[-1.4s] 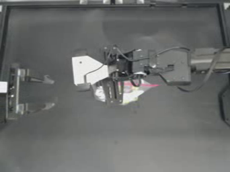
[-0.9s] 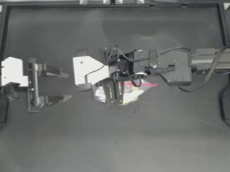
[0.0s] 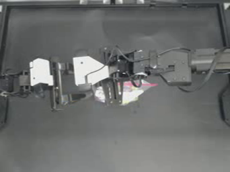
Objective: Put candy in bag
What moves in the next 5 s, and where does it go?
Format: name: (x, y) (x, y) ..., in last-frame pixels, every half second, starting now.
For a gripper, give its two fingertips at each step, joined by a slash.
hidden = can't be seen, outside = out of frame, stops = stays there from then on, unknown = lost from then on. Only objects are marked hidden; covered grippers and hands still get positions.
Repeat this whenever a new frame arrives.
robot's left gripper: (89, 72)/(91, 96) (92, 70)/(95, 95) (94, 72)/(96, 93) (94, 73)/(96, 92) (95, 80)/(96, 86) (95, 85)/(96, 86) stops
robot's right gripper: (93, 84)/(93, 82) (94, 84)/(93, 83) (94, 84)/(93, 83) (94, 84)/(94, 83) (94, 84)/(94, 83) (96, 85)/(96, 84) (101, 85)/(101, 84) (111, 83)/(111, 82) (126, 82)/(126, 81) (140, 81)/(140, 79) (151, 82)/(151, 80)

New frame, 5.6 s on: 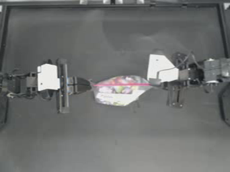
clear zip bag with pink seal: (120, 90) (120, 90) (119, 89) (120, 91) (120, 94) (119, 97) (118, 99) stops
robot's left gripper: (96, 85)/(96, 86) (97, 85)/(97, 86) (96, 85)/(96, 86) (95, 89)/(95, 90) (95, 93)/(95, 93) (96, 97)/(96, 98) (98, 101)/(98, 102) (99, 102)/(99, 103) (101, 103)/(100, 104) stops
robot's right gripper: (160, 82)/(160, 81) (161, 81)/(161, 80) (154, 82)/(154, 81) (151, 87)/(151, 85) (150, 91)/(150, 89) (146, 93)/(146, 91) (145, 95)/(145, 94) (143, 98)/(143, 97) (143, 99)/(143, 97) (143, 100)/(143, 98) (141, 112)/(143, 87)

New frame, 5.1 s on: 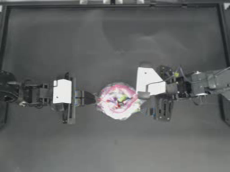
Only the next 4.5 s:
robot's right gripper: (141, 112)/(144, 87) (144, 105)/(147, 80) (154, 95)/(159, 68) (168, 88)/(174, 61) (178, 74)/(188, 50) (176, 68)/(187, 47) (169, 75)/(178, 56) (168, 79)/(176, 60) (166, 81)/(175, 62) (167, 83)/(175, 65)

